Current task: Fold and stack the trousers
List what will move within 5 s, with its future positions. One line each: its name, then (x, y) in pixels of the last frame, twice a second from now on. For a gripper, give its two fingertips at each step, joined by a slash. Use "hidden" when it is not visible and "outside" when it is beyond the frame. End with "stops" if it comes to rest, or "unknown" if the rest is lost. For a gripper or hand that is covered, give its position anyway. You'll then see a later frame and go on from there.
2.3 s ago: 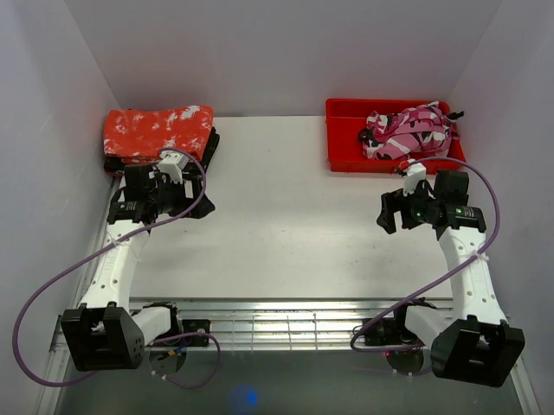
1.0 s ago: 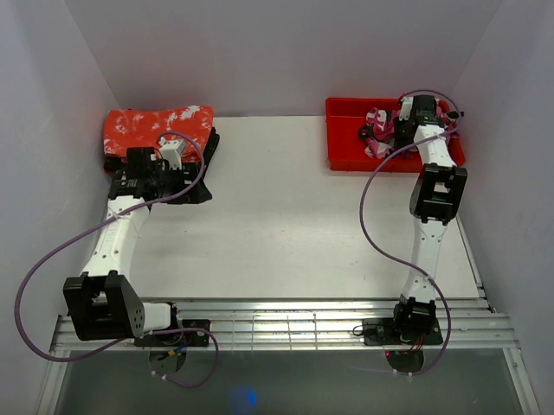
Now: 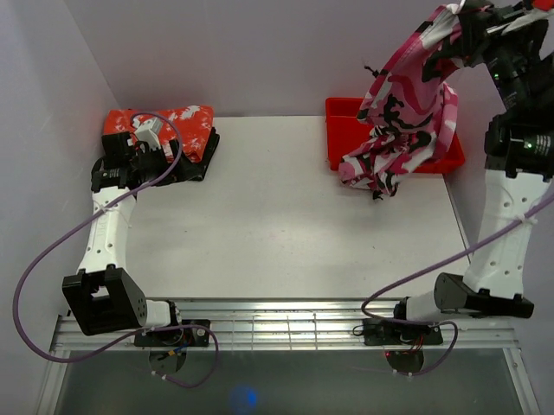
pink camouflage trousers: (407, 117) (399, 185) (393, 217) (405, 220) (405, 220) (365, 215) (320, 223) (299, 226) (293, 224) stops
robot's left gripper: (179, 175)/(200, 171) (187, 172)/(205, 172) (265, 201)/(278, 210) (309, 199)/(315, 217) (336, 209)/(332, 227) (313, 217)/(313, 217) (222, 178)/(222, 178) (187, 208)/(187, 208) (203, 178)/(207, 180) (168, 197)/(188, 207) (175, 255)/(193, 261)
robot's right gripper: (465, 5)/(466, 5) (447, 45)/(447, 45) (471, 101)/(471, 101) (475, 93)/(476, 93) (475, 88)/(475, 88) (473, 96)/(474, 96) (427, 159)/(428, 159) (418, 185)/(418, 185) (388, 177)/(398, 175) (413, 208)/(435, 193) (382, 285)/(397, 274)

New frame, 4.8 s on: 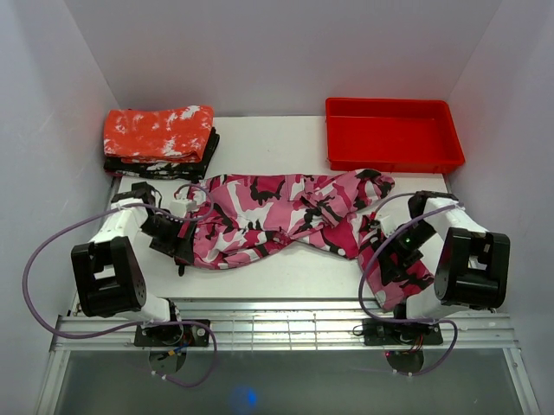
pink camouflage trousers: (292, 223) (291, 221) (267, 230) (258, 235) (261, 236) (261, 236) (263, 235) (267, 234) stops
robot's left gripper: (175, 255)/(193, 261) (177, 251)/(177, 251) (129, 257)/(129, 257) (110, 243)/(110, 243) (118, 252)/(123, 253) (122, 254)/(128, 255) (124, 255)/(129, 256) (124, 256)/(125, 256) (120, 257)/(120, 257) (113, 230)/(133, 234) (241, 176)/(249, 194)
robot's right gripper: (383, 284)/(398, 273) (397, 257)/(397, 257) (430, 240)/(430, 240) (449, 257)/(449, 257) (383, 185)/(397, 167) (260, 209)/(271, 192) (264, 213)/(265, 212) (354, 158)/(354, 158) (444, 179)/(444, 179) (438, 201)/(462, 189) (424, 237)/(439, 220)

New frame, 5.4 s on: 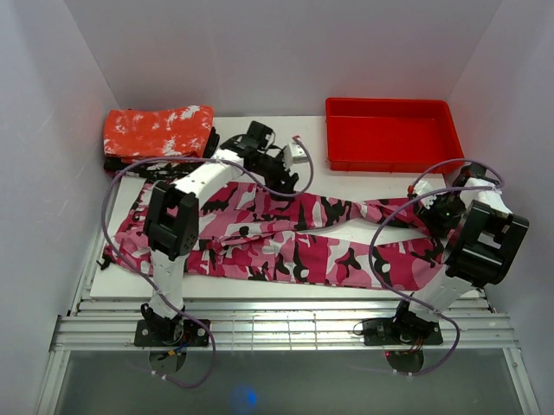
robot's left gripper: (291, 182)/(295, 201) (346, 187)/(345, 208) (352, 213)/(352, 213) (337, 199)/(337, 199) (326, 180)/(326, 180) (315, 179)/(318, 181) (290, 169)/(303, 175) (202, 202)/(215, 204) (174, 221)/(184, 220) (144, 228)/(158, 226) (143, 228)/(158, 226)
robot's right gripper: (432, 236)/(439, 225) (440, 212)/(440, 212) (442, 203)/(442, 203) (423, 215)/(423, 215) (430, 221)/(440, 215) (393, 222)/(400, 210) (382, 229)/(383, 228) (436, 192)/(436, 192) (447, 223)/(455, 213) (442, 205)/(448, 198) (413, 247)/(420, 244)

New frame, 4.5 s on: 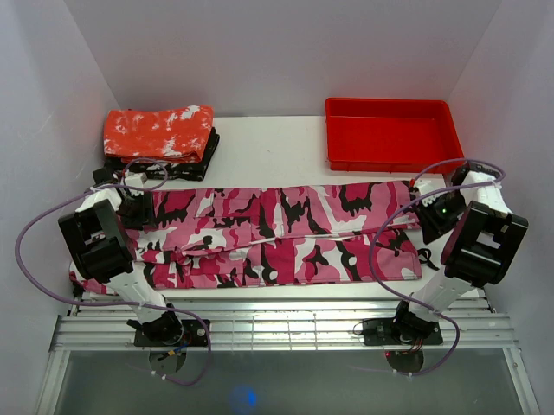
pink camouflage trousers: (261, 236) (261, 236) (262, 236) (270, 239) (274, 240) (274, 240) (276, 242) stops
robot's left gripper: (143, 228)/(158, 225) (144, 228)/(160, 225) (144, 228)/(160, 225) (150, 228)/(166, 225) (145, 203)/(162, 205) (165, 219)/(177, 220) (192, 220)/(202, 223) (135, 170)/(147, 175) (136, 189)/(145, 194) (133, 196)/(142, 200) (123, 193)/(132, 197)
robot's right gripper: (425, 242)/(430, 238) (406, 240)/(415, 239) (401, 238)/(401, 238) (447, 240)/(447, 240) (432, 211)/(447, 208) (391, 219)/(398, 217) (418, 230)/(425, 228) (428, 183)/(443, 173) (416, 191)/(424, 179) (416, 192)/(419, 187) (421, 194)/(421, 194)

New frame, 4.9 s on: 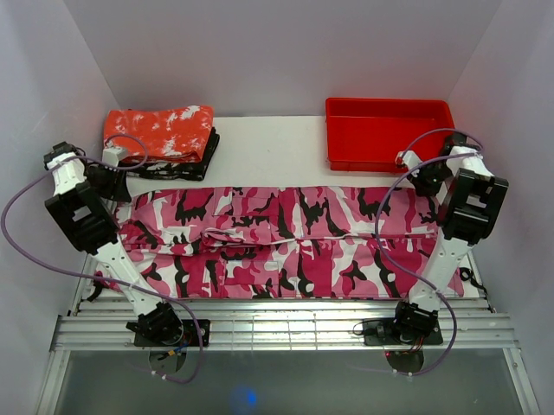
pink camouflage trousers: (279, 243) (279, 243) (273, 235) (266, 226) (267, 227) (267, 227) (267, 227) (268, 232) (263, 241) (270, 236) (270, 226)
robot's left gripper: (122, 196)/(131, 199) (127, 191)/(137, 196) (141, 197)/(141, 198) (126, 161)/(126, 161) (103, 210)/(103, 210) (114, 233)/(114, 233) (113, 231)/(113, 231) (110, 227)/(110, 227) (101, 213)/(101, 213) (100, 217)/(100, 217) (138, 244)/(138, 244)
robot's right gripper: (418, 195)/(418, 195) (422, 202)/(422, 202) (421, 210)/(421, 210) (443, 156)/(443, 156) (436, 250)/(436, 250) (412, 216)/(420, 193) (378, 219)/(385, 197) (381, 202)/(381, 202) (422, 201)/(422, 201) (406, 297)/(406, 297) (431, 251)/(431, 251)

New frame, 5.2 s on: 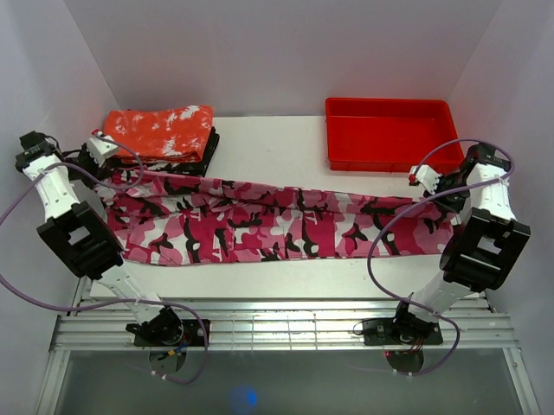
pink camouflage trousers: (267, 222) (275, 231) (277, 232) (276, 234) (276, 234) stops
robot's left gripper: (112, 173)/(112, 173) (132, 251)/(132, 251) (125, 244)/(125, 244) (129, 254)/(129, 254) (129, 229)/(136, 245) (199, 244)/(203, 263) (223, 238)/(227, 255) (225, 244)/(228, 257) (226, 246)/(226, 246) (225, 257)/(225, 257) (232, 269)/(232, 269)
robot's right gripper: (441, 211)/(441, 211) (441, 255)/(441, 255) (445, 243)/(445, 243) (447, 252)/(447, 252) (444, 254)/(444, 254) (443, 253)/(443, 253) stops

